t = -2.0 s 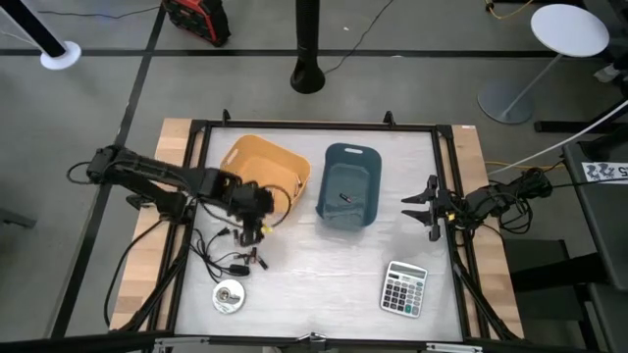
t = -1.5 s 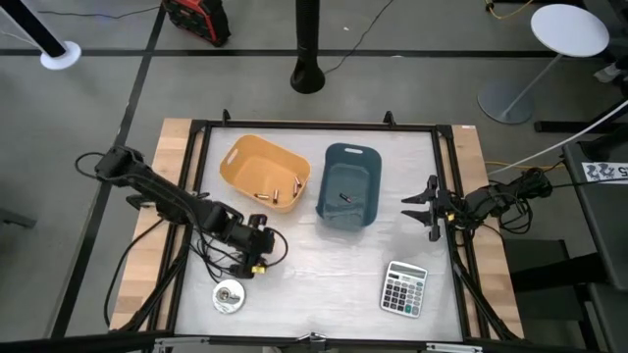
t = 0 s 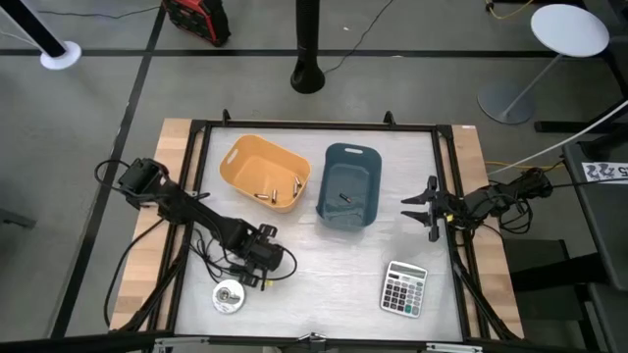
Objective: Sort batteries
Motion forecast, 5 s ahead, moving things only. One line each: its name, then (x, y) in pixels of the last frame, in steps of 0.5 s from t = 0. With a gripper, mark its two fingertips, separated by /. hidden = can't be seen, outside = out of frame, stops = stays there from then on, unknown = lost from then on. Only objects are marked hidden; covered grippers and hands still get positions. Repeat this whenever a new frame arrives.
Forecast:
robot's left gripper: (270, 261)/(269, 262) (279, 255)/(279, 256) (272, 244)/(271, 254) (273, 239)/(272, 247) (275, 240)/(273, 248) (274, 243)/(273, 246) (277, 245)/(276, 247) (309, 235)/(308, 238) (330, 198)/(330, 203) (317, 206)/(317, 216) (251, 233)/(257, 240)

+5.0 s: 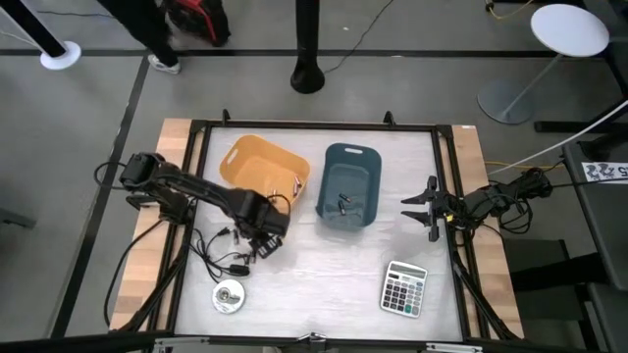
black battery: (341, 208) (335, 210) (329, 211) stops
black battery: (253, 255) hidden hidden hidden hidden hidden hidden hidden (336, 216) (329, 217) (329, 217)
robot's left gripper: (251, 233)/(257, 240) (251, 246)/(257, 253) (251, 248)/(257, 254) (253, 249)/(257, 253) (255, 253)/(256, 254) (270, 257)/(271, 259) (304, 245)/(305, 246) (343, 190)/(344, 193) (334, 194)/(334, 203) (242, 233)/(246, 242) (229, 240)/(236, 247)

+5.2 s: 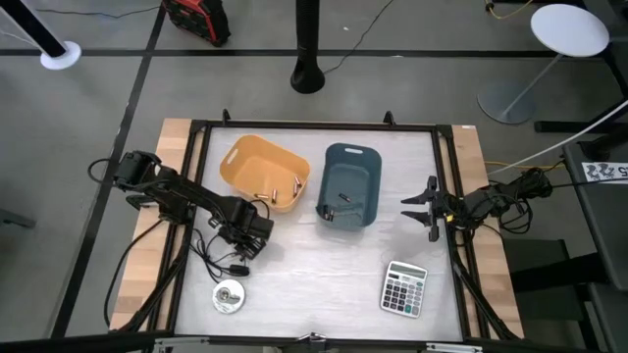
black battery: hidden hidden hidden hidden hidden (238, 232) hidden hidden hidden hidden (296, 214)
robot's left gripper: (233, 242)/(239, 247) (236, 235)/(241, 239) (234, 241)/(239, 245) (237, 237)/(242, 241) (241, 228)/(246, 231) (235, 224)/(245, 228) (235, 227)/(244, 231) (234, 230)/(244, 233) (236, 231)/(239, 232) (249, 237)/(251, 238) (299, 213)/(299, 213)

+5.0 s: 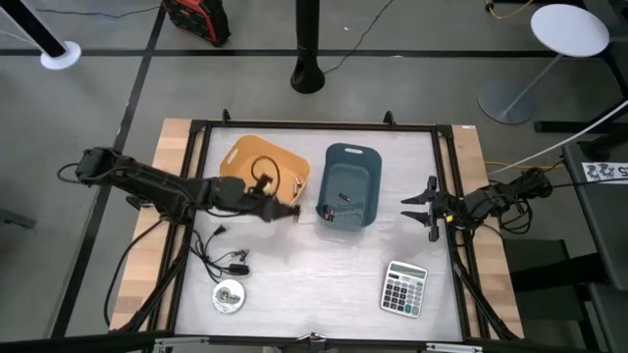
black battery: (325, 210) (325, 210) (325, 210) (325, 210) (325, 210) (325, 210) (337, 211) (352, 211) (358, 212) stops
black battery: (329, 217) (329, 217) (329, 217) (329, 217) (329, 217) (329, 217) (340, 218) (354, 219) (359, 220) stops
black battery: (296, 214) (309, 184) (324, 188) (329, 195) (329, 195) (326, 205) (335, 208) (347, 209) stops
robot's left gripper: (299, 213)/(299, 213) (309, 182)/(310, 184) (326, 186)/(327, 189) (329, 194)/(330, 198) (329, 194)/(330, 198) (328, 194)/(329, 199) (327, 194)/(328, 206) (273, 249)/(274, 259) (243, 242)/(248, 251) (242, 241)/(247, 250) (235, 250)/(239, 260)

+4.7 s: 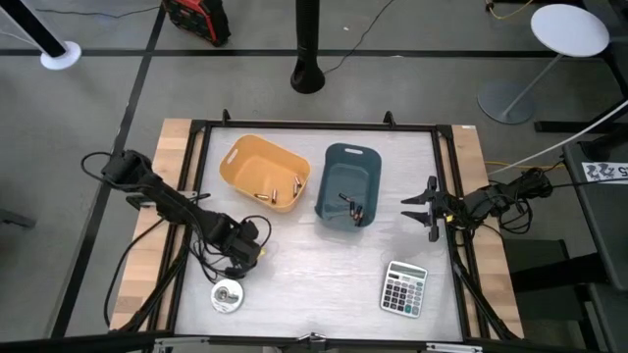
black battery: (358, 212) (358, 212) (358, 212) (358, 212) (358, 212) (358, 212) (358, 212) (358, 212) (355, 217) (338, 243) (320, 267)
black battery: (359, 220) (359, 220) (359, 220) (359, 220) (359, 220) (359, 220) (359, 220) (359, 220) (356, 224) (339, 247) (319, 274)
black battery: (352, 209) (352, 209) (352, 209) (352, 209) (352, 209) (352, 209) (352, 209) (352, 209) (349, 214) (334, 240) (320, 260)
black battery: (344, 198) (344, 198) (344, 198) (344, 198) (344, 198) (344, 198) (344, 198) (344, 198) (342, 205) (328, 239) (313, 256)
blue basket: (349, 186) (349, 186) (349, 186) (349, 186) (349, 186) (349, 186) (349, 186) (349, 186) (349, 192) (344, 222) (347, 250)
orange basket: (265, 173) (265, 173) (265, 173) (265, 173) (265, 173) (265, 173) (265, 173) (265, 173) (264, 176) (261, 194) (258, 200)
robot's left gripper: (238, 246)/(243, 255) (234, 251)/(238, 261) (233, 250)/(237, 260) (236, 255)/(236, 256) (236, 258)/(236, 259) (244, 266)/(244, 267) (291, 259)/(292, 260) (328, 198)/(329, 200) (329, 194)/(331, 202) (308, 249)/(309, 256) (316, 236)/(317, 244)

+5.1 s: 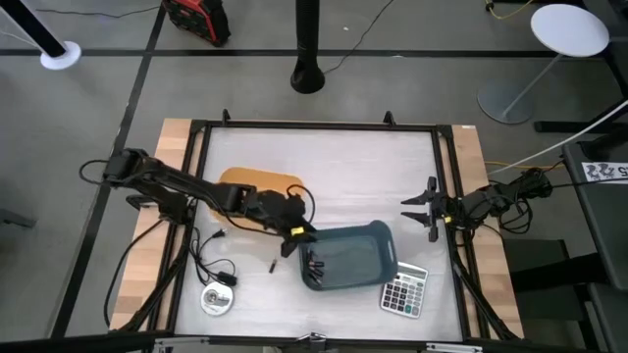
robot's left gripper: (316, 233)/(317, 241) (293, 266)/(293, 274) (267, 271)/(271, 277) (266, 271)/(272, 277) (270, 263)/(275, 269) (266, 259)/(272, 265) (265, 257)/(270, 264) (265, 259)/(266, 260) (265, 267)/(265, 268) (300, 265)/(300, 267) (313, 244)/(313, 250)

